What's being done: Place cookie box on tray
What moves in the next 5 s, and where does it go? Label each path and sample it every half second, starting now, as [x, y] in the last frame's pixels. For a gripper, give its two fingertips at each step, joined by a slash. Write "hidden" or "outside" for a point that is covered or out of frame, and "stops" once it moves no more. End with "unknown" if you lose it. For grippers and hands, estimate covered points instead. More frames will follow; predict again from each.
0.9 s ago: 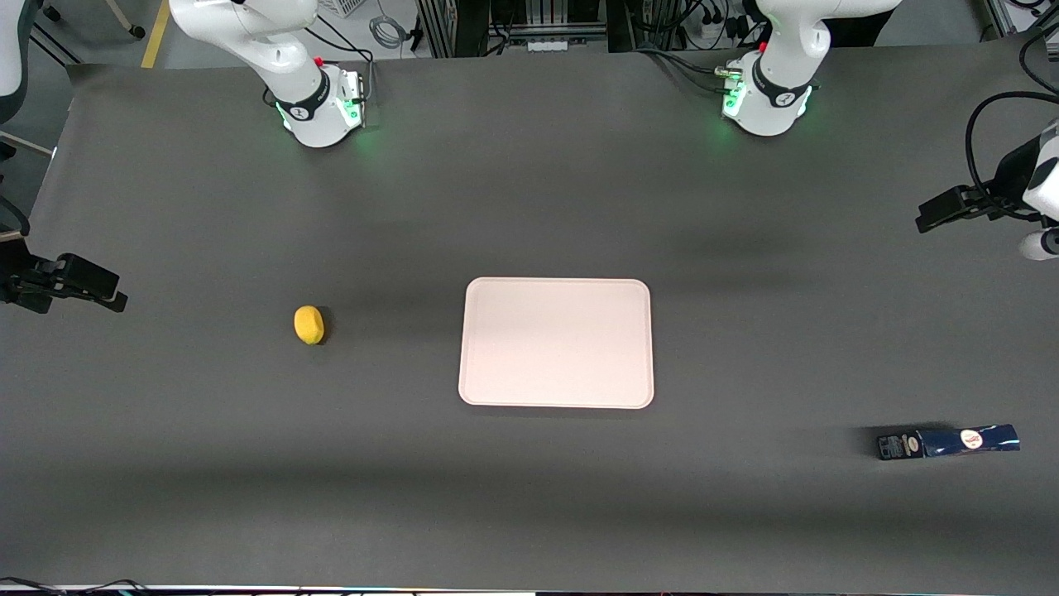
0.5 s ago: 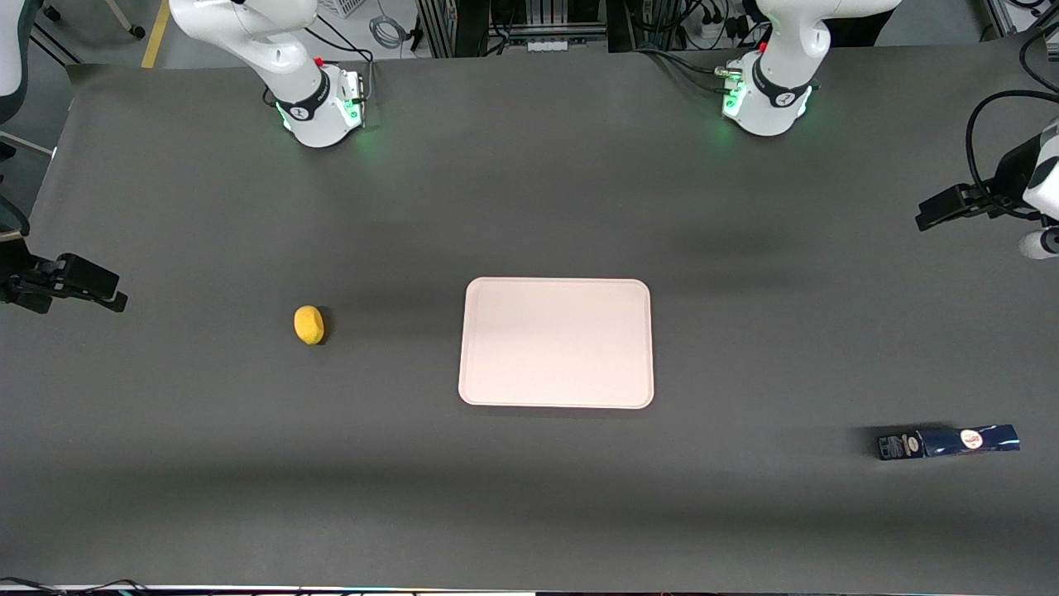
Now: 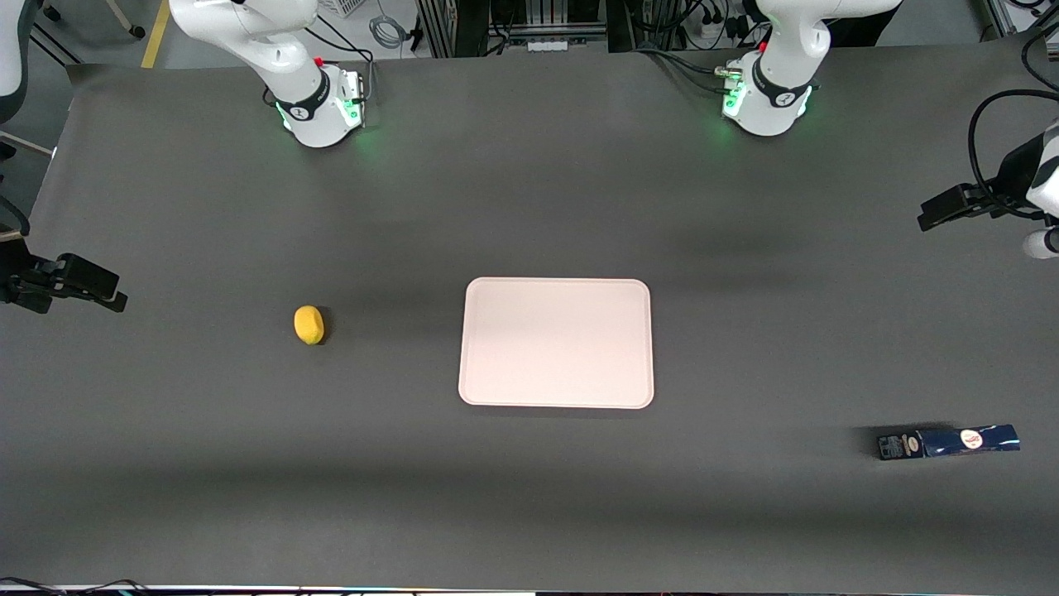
dark blue cookie box: [948, 442] [948, 442] [948, 442] [948, 442] [948, 442] [948, 442] [948, 442] [945, 440] [938, 435] [801, 361] [694, 321]
right gripper: [923, 207]/[920, 225] [1019, 215]/[1014, 225] [1044, 303]/[1024, 359] [988, 396]/[991, 452] [978, 404]/[983, 459] [969, 407]/[977, 461] [958, 409]/[970, 462] [956, 425]/[963, 450] [953, 419]/[956, 442] [817, 349]/[811, 371] [706, 320]/[691, 330]

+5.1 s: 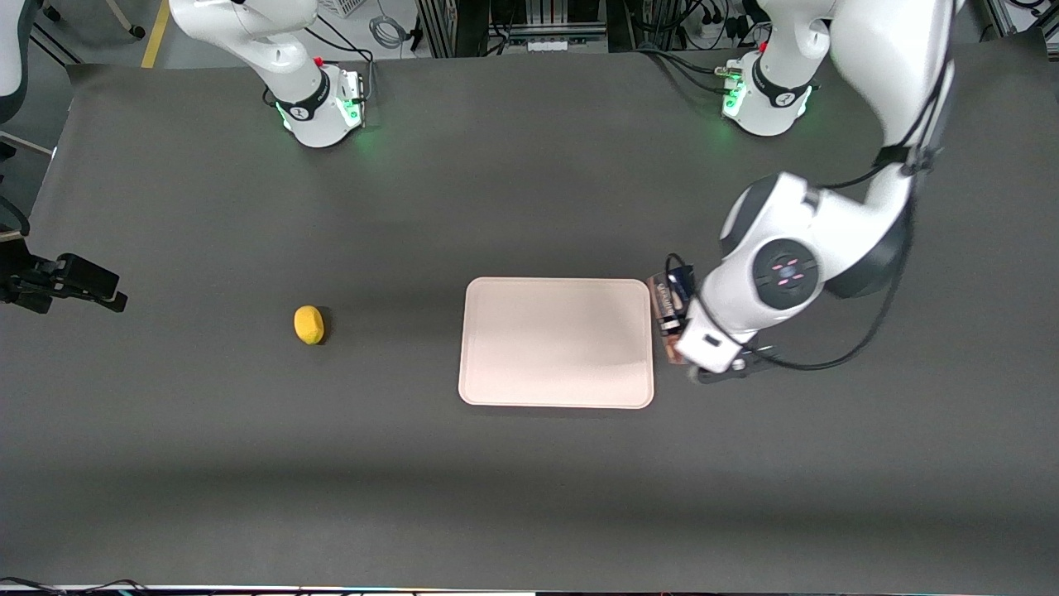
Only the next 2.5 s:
dark blue cookie box: [677, 318] hidden hidden [624, 338] stops
right gripper: [687, 320]/[670, 326] [645, 333]/[622, 334] [637, 338]/[612, 338] [673, 324]/[647, 328] [796, 280]/[791, 297] [890, 204]/[889, 222]

